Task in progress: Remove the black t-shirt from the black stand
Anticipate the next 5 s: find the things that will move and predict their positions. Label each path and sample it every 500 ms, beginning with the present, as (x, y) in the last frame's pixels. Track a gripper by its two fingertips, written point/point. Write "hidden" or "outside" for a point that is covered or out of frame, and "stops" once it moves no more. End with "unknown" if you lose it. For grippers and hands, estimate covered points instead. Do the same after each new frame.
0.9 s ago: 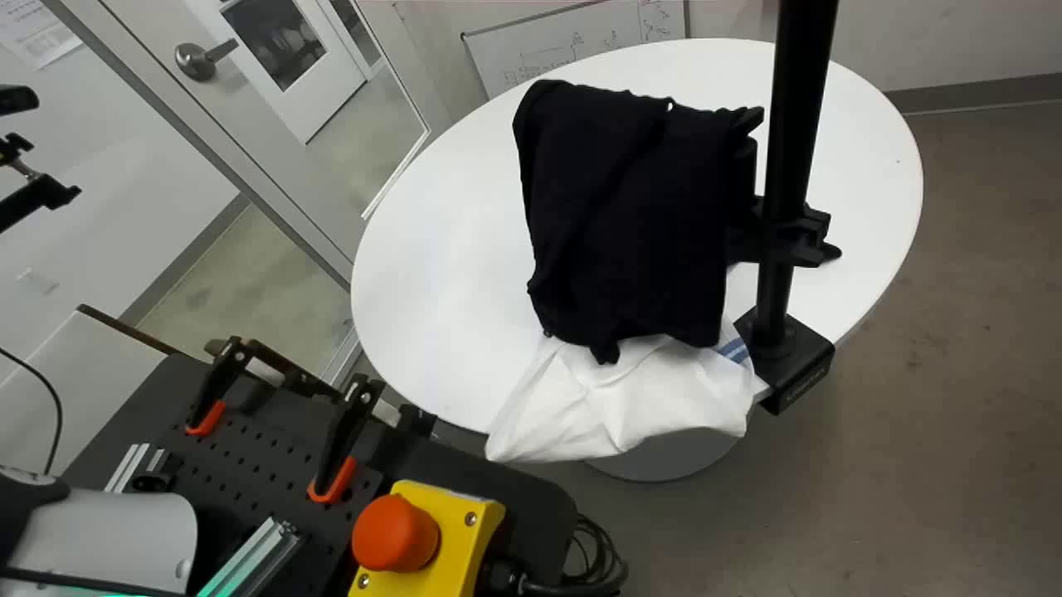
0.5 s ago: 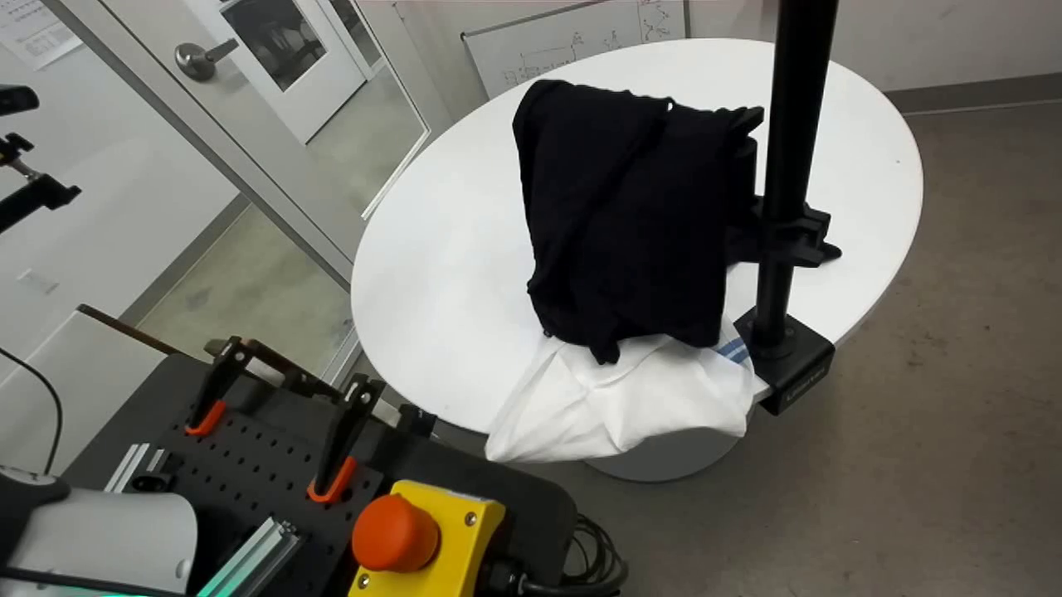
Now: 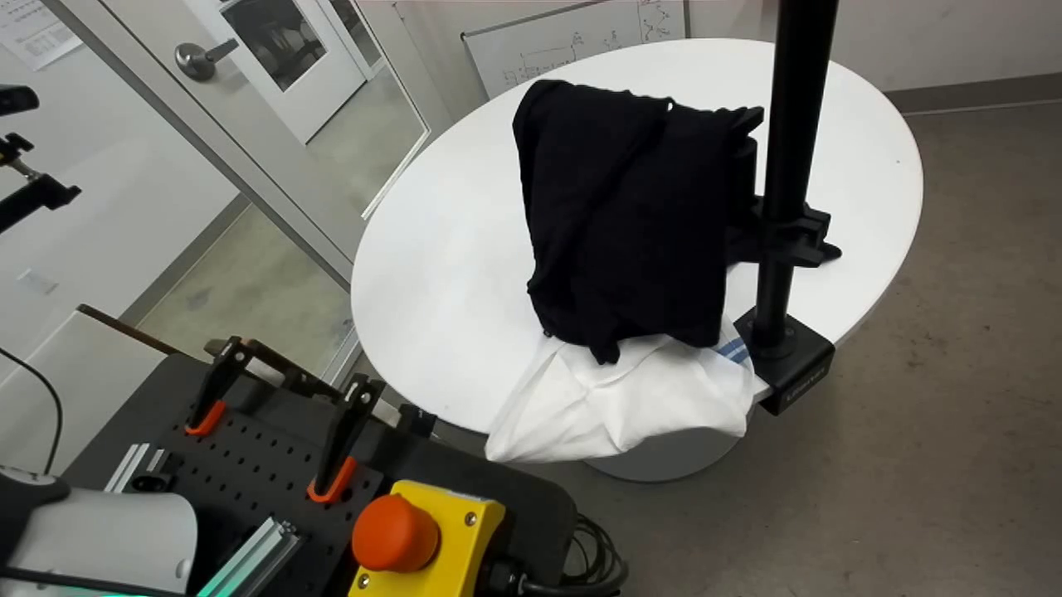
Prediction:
black t-shirt: (627, 216) (627, 216) (627, 216) (627, 216) (627, 216) (627, 216) (627, 216) (627, 216) (629, 213) (629, 210) (601, 154)
gripper: outside outside outside outside (568, 5)/outside (599, 79)/(573, 48) (621, 110)/(596, 72) (631, 127)/(608, 87) (628, 131)/(616, 109) (624, 126)/(622, 121) (583, 12)/(581, 6)

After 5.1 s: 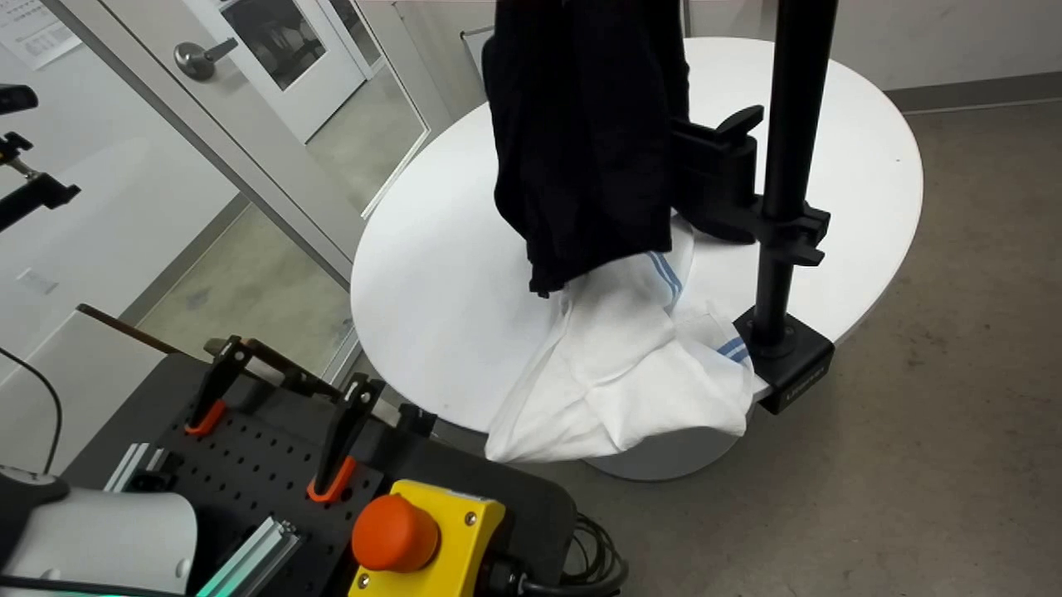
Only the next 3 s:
black t-shirt: (592, 136) (462, 48) (317, 70) (291, 156) (375, 207) (425, 238) (441, 249)
gripper: outside outside outside (216, 47)/(210, 44) (316, 113)/(310, 114) (346, 121)/(320, 124) (336, 111)/(287, 111)

